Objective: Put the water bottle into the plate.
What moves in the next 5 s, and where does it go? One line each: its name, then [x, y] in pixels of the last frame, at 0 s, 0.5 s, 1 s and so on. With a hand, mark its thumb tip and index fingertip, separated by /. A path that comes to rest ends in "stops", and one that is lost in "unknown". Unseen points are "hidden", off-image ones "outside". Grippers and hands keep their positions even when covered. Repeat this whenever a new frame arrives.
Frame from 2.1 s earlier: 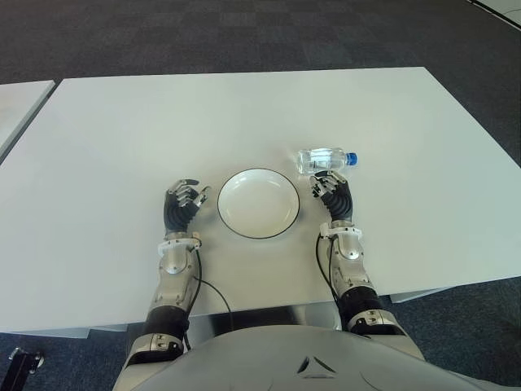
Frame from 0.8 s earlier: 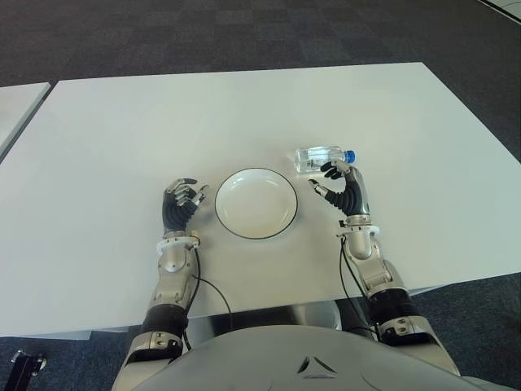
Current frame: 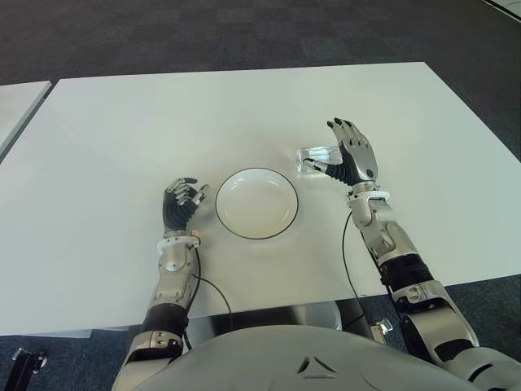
clear water bottle with blue cap: [326, 160] [326, 160] [323, 159] [319, 158] [318, 158] [317, 159] [316, 158] [317, 157] [318, 154] [318, 149] [298, 154]
right robot hand: [304, 160]/[328, 123] [303, 152]/[325, 122] [301, 156]/[320, 129] [297, 168]/[314, 142] [297, 172]/[313, 146] [298, 174]/[313, 147] [301, 176]/[315, 145] [303, 174]/[319, 145] [303, 170]/[320, 142] [303, 165]/[321, 138] [285, 173]/[296, 139]

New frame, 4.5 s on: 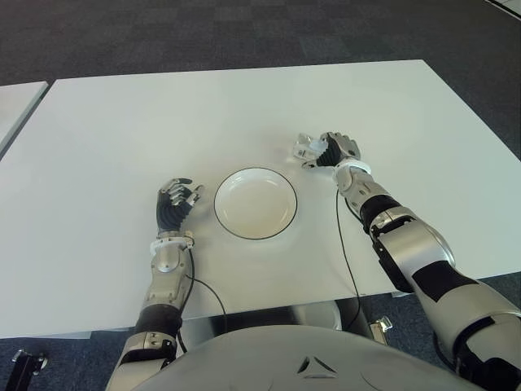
clear water bottle with blue cap: [318, 149] [298, 154] [277, 158] [263, 177] [259, 205] [258, 212] [255, 213] [253, 213] [253, 206] [252, 199] [252, 197]
right robot hand: [303, 165]/[321, 138] [285, 173]/[296, 139] [267, 180]/[271, 141] [258, 201]/[252, 159] [264, 229]/[246, 191] [267, 237]/[245, 200] [263, 239]/[243, 201] [257, 240]/[243, 202] [251, 231]/[235, 187] [244, 222]/[227, 171] [240, 216]/[223, 160]

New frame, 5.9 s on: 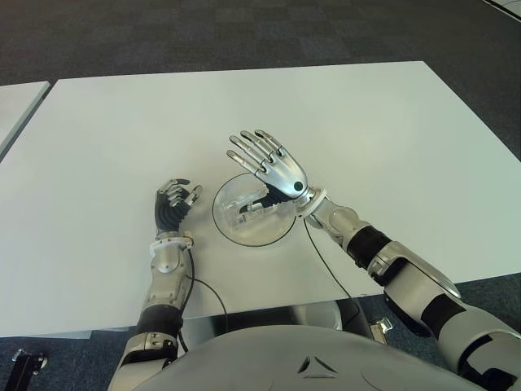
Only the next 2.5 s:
right robot hand: [240, 211]/[228, 152] [249, 180]/[261, 118] [279, 145]/[324, 91] [304, 150]/[349, 116] [309, 160]/[337, 137] [313, 171]/[325, 158]

